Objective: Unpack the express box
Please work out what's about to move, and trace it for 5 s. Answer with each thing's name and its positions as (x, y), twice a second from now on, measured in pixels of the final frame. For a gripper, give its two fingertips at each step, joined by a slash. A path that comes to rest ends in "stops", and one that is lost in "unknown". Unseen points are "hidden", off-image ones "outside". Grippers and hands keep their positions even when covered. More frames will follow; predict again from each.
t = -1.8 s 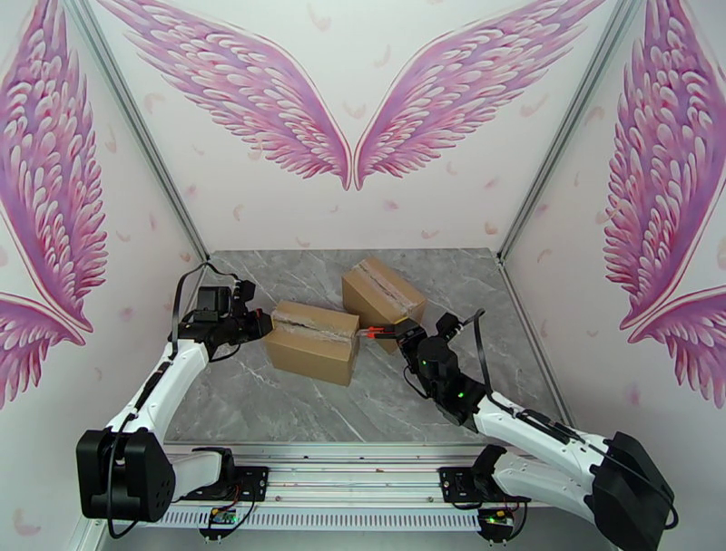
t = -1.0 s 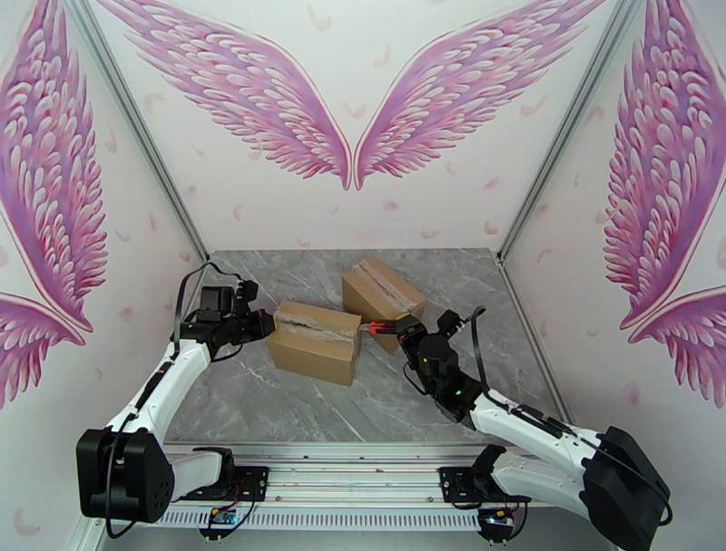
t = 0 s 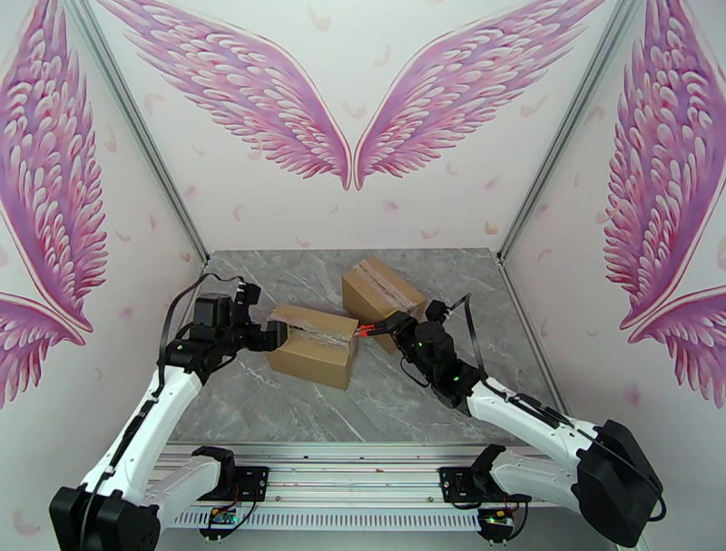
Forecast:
taped cardboard box: (312, 346) (310, 346) (310, 344) (312, 339) (320, 334) (330, 331) (340, 328) (343, 327) (345, 327) (343, 329) (341, 331)
taped cardboard box: (383, 302) (383, 302) (383, 302) (383, 302) (383, 302) (383, 302) (384, 301) (389, 300) (393, 299) (398, 299) (402, 298)
red and black utility knife: (373, 329) (371, 327) (370, 327) (368, 328) (366, 330) (366, 333) (365, 335) (364, 338) (362, 342) (361, 344) (377, 342)
left gripper: (284, 341)/(285, 328) (312, 374)/(314, 334) (329, 380)/(330, 330) (331, 373)/(331, 325) (329, 368)/(328, 322) (326, 364)/(324, 319) (323, 358)/(321, 315) (320, 346)/(320, 305) (318, 333)/(320, 295) (329, 315)/(330, 291) (338, 304)/(338, 291)
right gripper: (387, 330)/(383, 321) (385, 327)/(381, 317) (384, 325)/(381, 316) (382, 325)/(378, 316) (380, 326)/(375, 317) (381, 328)/(375, 318) (381, 329)/(375, 319) (380, 332)/(373, 321) (379, 335)/(371, 324) (378, 337)/(369, 326) (392, 334)/(383, 323)

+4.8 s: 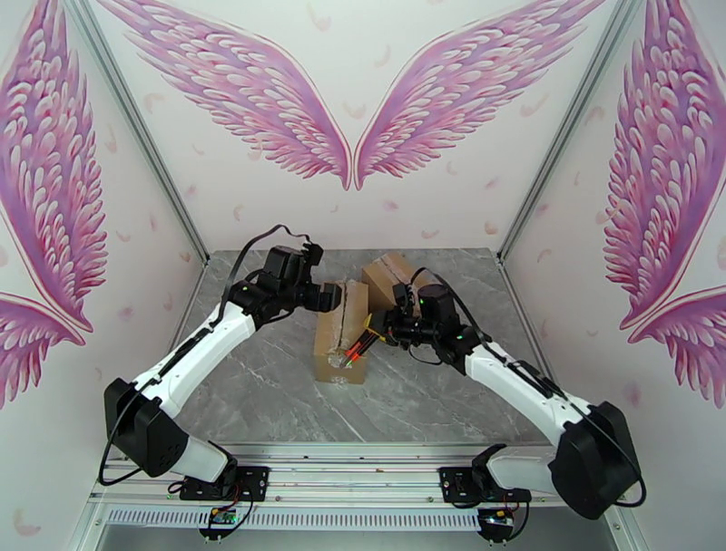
red and black utility knife: (361, 346) (397, 355) (423, 384) (428, 383) stops
left gripper: (338, 304)/(338, 290) (338, 307)/(338, 296) (338, 315)/(339, 305) (338, 319)/(339, 311) (345, 328)/(346, 320) (350, 326)/(352, 318) (334, 317)/(335, 308) (336, 323)/(336, 314) (335, 324)/(335, 315) (343, 319)/(343, 310) (360, 325)/(362, 317)
right gripper: (378, 338)/(368, 328) (413, 347)/(405, 337) (440, 377)/(434, 368) (442, 368)/(438, 357) (443, 337)/(447, 324) (415, 332)/(419, 319) (356, 319)/(355, 308) (353, 325)/(350, 316) (370, 319)/(367, 309) (371, 321)/(368, 311) (378, 327)/(376, 316)

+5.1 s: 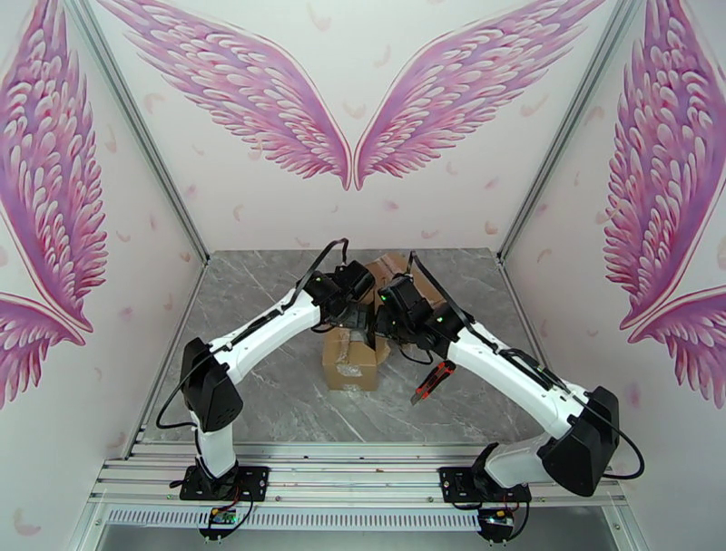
taped cardboard box: (353, 339) (348, 341) (348, 341) (345, 336) (336, 327) (329, 318) (329, 316) (328, 314) (322, 306) (317, 309) (299, 313)
white plush dog: (354, 332) (351, 333) (351, 332) (346, 329) (336, 322) (329, 314) (329, 312) (329, 310) (325, 305) (324, 293) (333, 294)
left gripper: (363, 327)/(365, 319) (354, 333)/(356, 327) (331, 317)/(335, 312) (322, 313)/(324, 305) (314, 311)/(314, 302) (309, 309)/(308, 300) (314, 310)/(314, 301) (317, 313)/(317, 302) (305, 309)/(304, 299) (294, 305)/(292, 296) (274, 298)/(271, 290)
right gripper: (379, 328)/(378, 317) (377, 333)/(377, 323) (380, 338)/(381, 328) (376, 325)/(376, 315) (348, 320)/(348, 306) (324, 320)/(325, 301) (324, 325)/(326, 305) (323, 330)/(326, 309) (324, 324)/(326, 306) (332, 316)/(332, 296) (339, 315)/(339, 294)

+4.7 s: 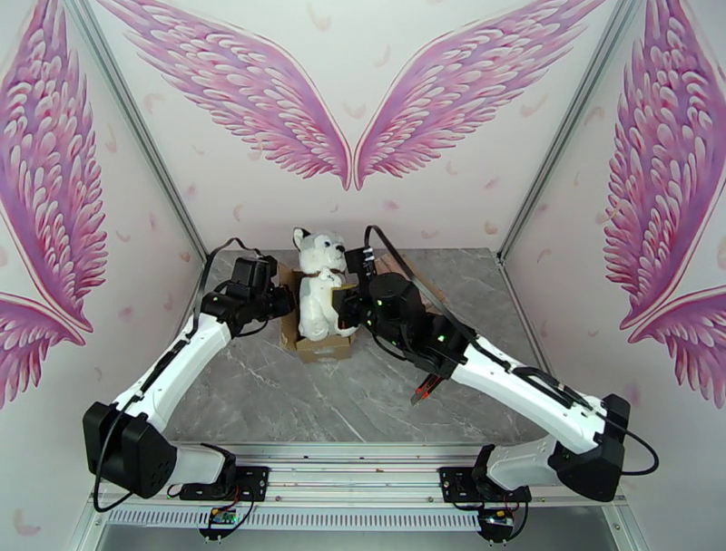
taped cardboard box: (316, 314) (287, 312) (268, 312) (261, 314) stops
taped cardboard box: (402, 298) (402, 298) (402, 298) (402, 298) (402, 298) (402, 298) (400, 299) (393, 303) (390, 310) (391, 317) (393, 321)
white plush dog: (324, 287) (339, 299) (335, 317) (319, 329) stops
left gripper: (292, 305)/(289, 296) (262, 294)/(259, 285) (242, 289)/(239, 281) (239, 286)/(237, 276) (243, 271)/(240, 258) (296, 270)/(295, 256) (357, 288)/(357, 274) (378, 300)/(378, 289) (379, 312)/(379, 302) (374, 315)/(374, 305) (366, 311)/(366, 300)
right gripper: (336, 313)/(336, 291) (341, 316)/(341, 296) (328, 321)/(328, 303) (304, 323)/(303, 304) (311, 308)/(310, 291) (380, 286)/(379, 273) (407, 286)/(407, 274) (400, 301)/(400, 289) (398, 317)/(398, 305) (407, 333)/(405, 321) (425, 352)/(418, 338)

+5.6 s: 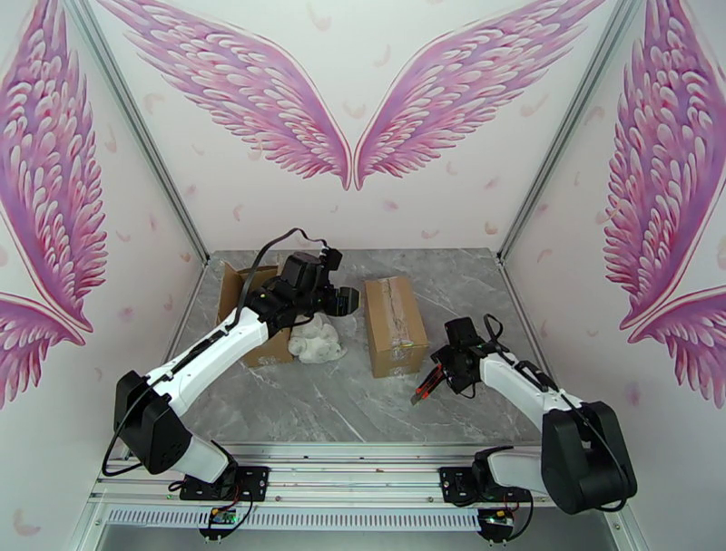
red and black utility knife: (431, 382) (439, 364) (446, 346) (444, 336) (440, 322) (438, 304) (438, 296) (444, 301) (447, 305) (451, 313) (453, 326)
left gripper: (356, 306)/(356, 295) (368, 309)/(361, 293) (380, 313)/(366, 291) (412, 332)/(396, 306) (428, 342)/(416, 320) (425, 330)/(416, 315) (424, 324)/(416, 308) (421, 327)/(412, 308) (406, 306)/(389, 286) (390, 276)/(379, 262) (385, 273)/(381, 263)
right gripper: (446, 375)/(434, 359) (452, 359)/(442, 345) (458, 343)/(450, 331) (450, 334)/(443, 323) (447, 329)/(441, 314) (446, 318)/(457, 307) (436, 307)/(462, 300) (427, 307)/(449, 298) (435, 305)/(452, 298) (442, 311)/(454, 306) (445, 326)/(454, 319)

